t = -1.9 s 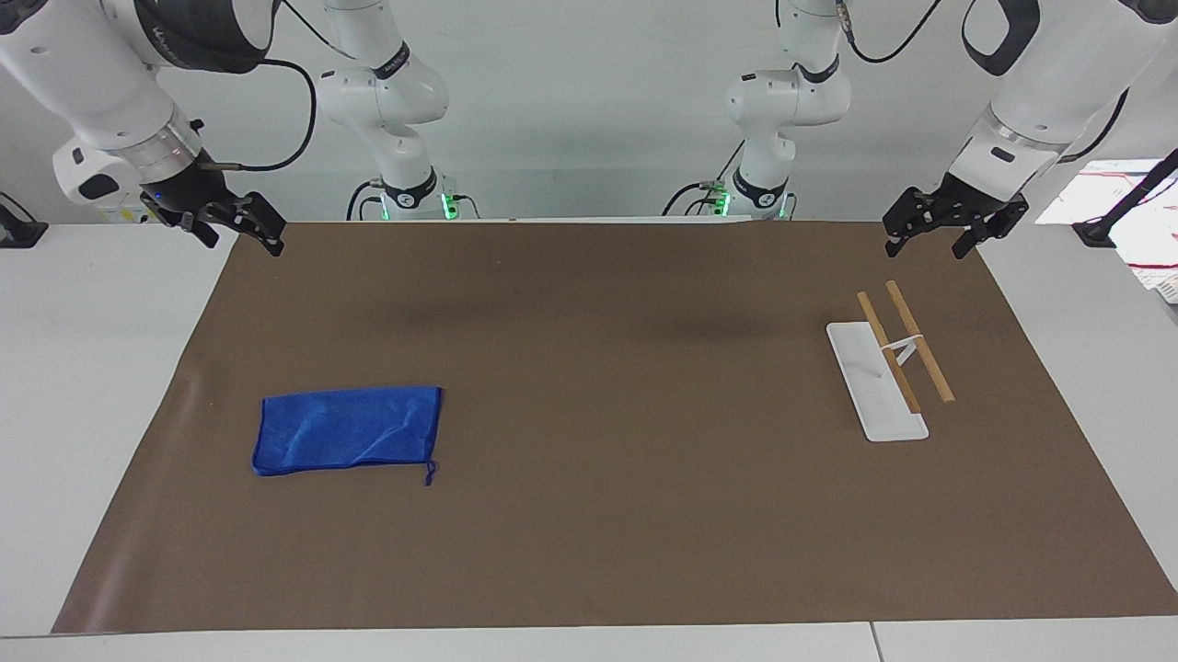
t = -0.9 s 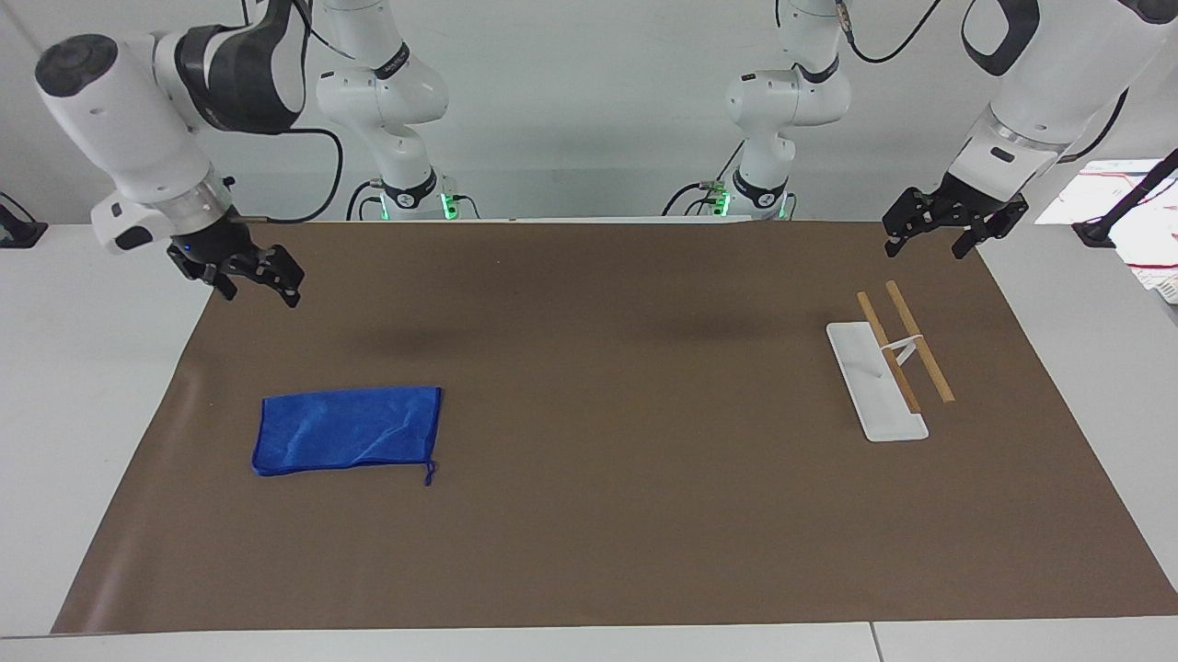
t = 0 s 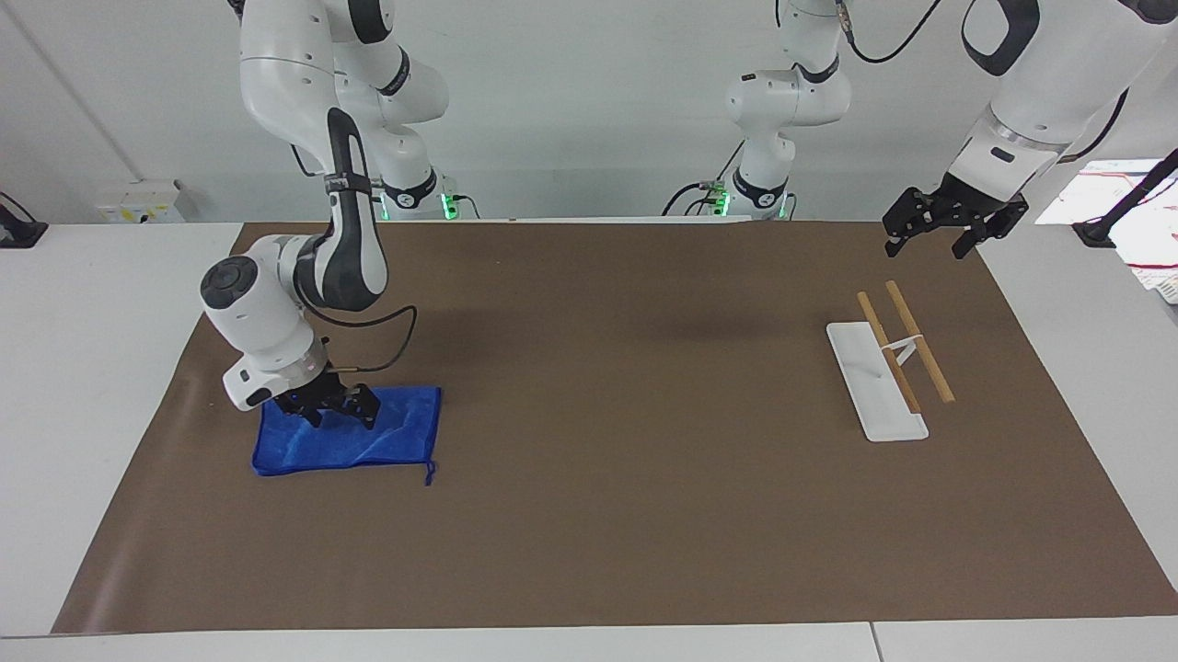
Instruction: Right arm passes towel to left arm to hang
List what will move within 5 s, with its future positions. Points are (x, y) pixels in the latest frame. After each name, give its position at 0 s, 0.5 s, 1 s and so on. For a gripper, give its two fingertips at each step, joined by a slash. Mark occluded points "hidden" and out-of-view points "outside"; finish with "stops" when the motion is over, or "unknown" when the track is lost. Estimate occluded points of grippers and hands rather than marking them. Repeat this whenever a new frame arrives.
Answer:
blue towel: (350, 430) (350, 430) (350, 428) (350, 423) (374, 398) (455, 358) (591, 327) (692, 308) (714, 295) (716, 299) (718, 304)
robot's left gripper: (894, 252)/(955, 253) (894, 252)/(955, 253) (894, 252)/(955, 253) (894, 252)/(955, 253) (894, 252)/(955, 253) (892, 252)/(954, 253) (879, 257)/(938, 254) (796, 295)/(833, 281) (735, 318)/(753, 294) (741, 320)/(751, 301) (754, 319)/(754, 318)
robot's right gripper: (321, 425)/(370, 427) (327, 436)/(376, 432) (346, 438)/(356, 437) (340, 427)/(344, 426) (335, 398)/(339, 398) (445, 352)/(450, 352) (590, 320)/(593, 321) (676, 298)/(679, 300) (707, 288)/(710, 290) stops

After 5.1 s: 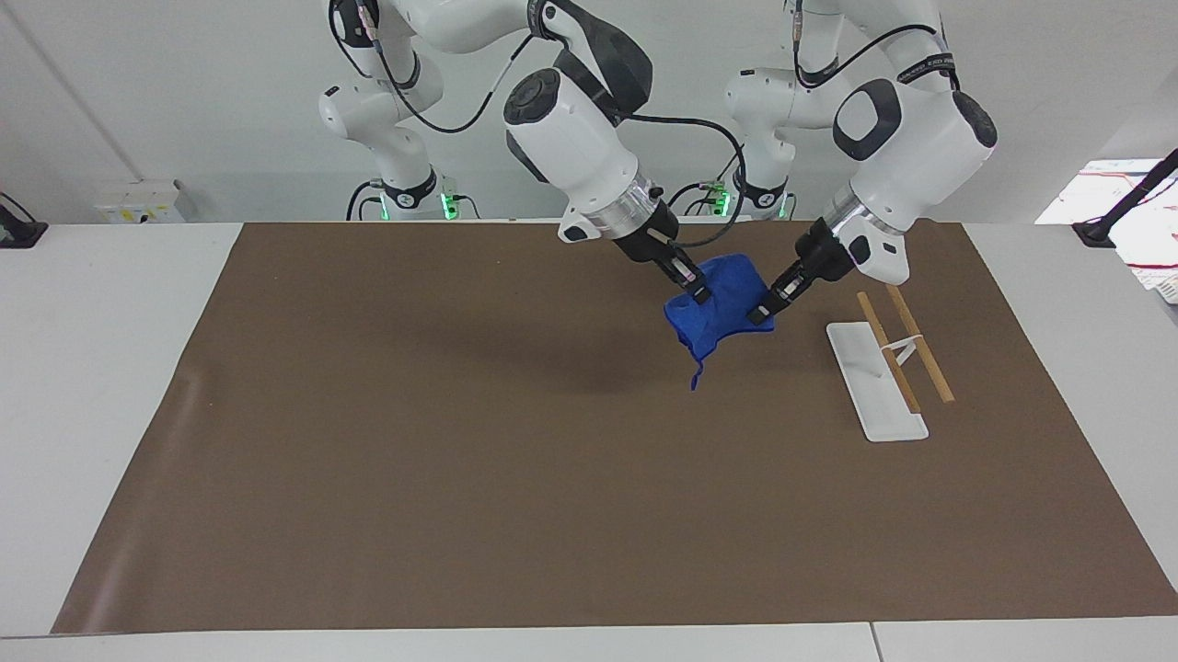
blue towel: (718, 305) (748, 348) (766, 354) (825, 362) (885, 369) (918, 365) (924, 362) (925, 361) (920, 365) (912, 372) (902, 381)
robot's left gripper: (754, 320)/(755, 319) (760, 323)/(760, 323) (783, 332)/(783, 332) (862, 341)/(862, 340) (946, 344)/(946, 344) (993, 332)/(993, 331) (1001, 328)/(1000, 327) (1009, 327)/(1009, 326) (989, 329)/(988, 328) (978, 333)/(976, 330) (1004, 338)/(985, 313)
robot's right gripper: (701, 295)/(703, 297) (650, 306)/(676, 323) (468, 344)/(520, 361) (312, 322)/(374, 330) (212, 252)/(284, 254) (215, 266)/(282, 268) (215, 264)/(282, 266) (201, 259)/(269, 261) stops

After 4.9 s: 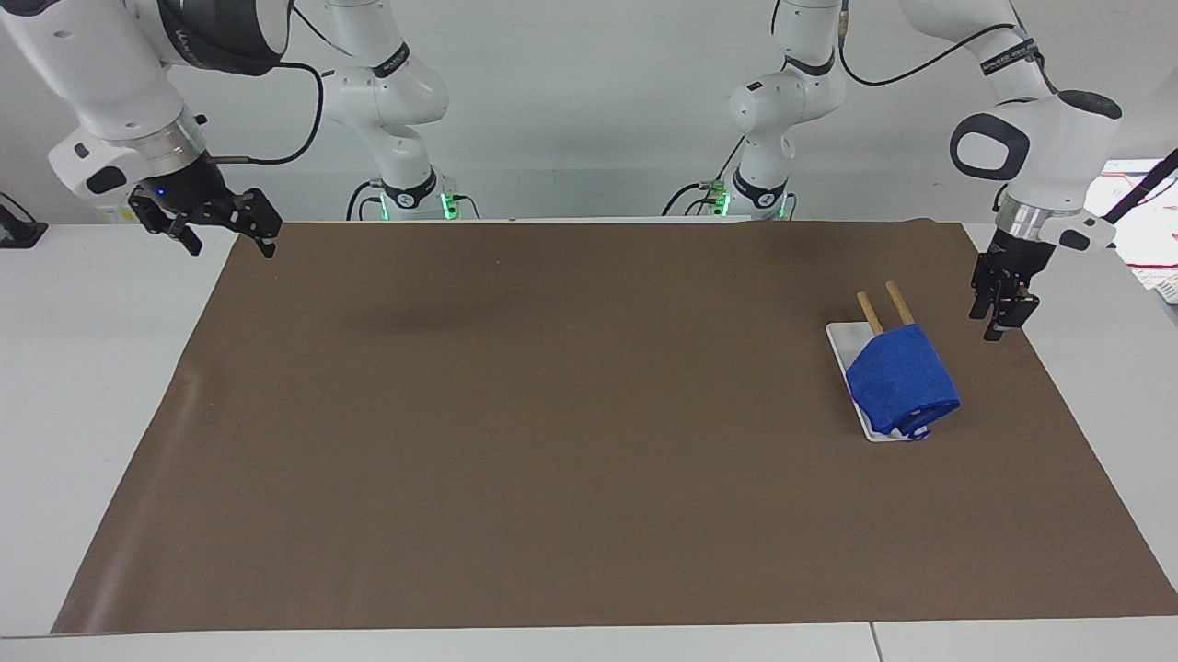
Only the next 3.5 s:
robot's left gripper: (993, 338)/(979, 319) (987, 336)/(984, 307) (900, 330)/(938, 316) (913, 281)/(967, 275) (893, 260)/(951, 256) (887, 251)/(944, 249) (894, 252)/(953, 251) (894, 252)/(954, 252)

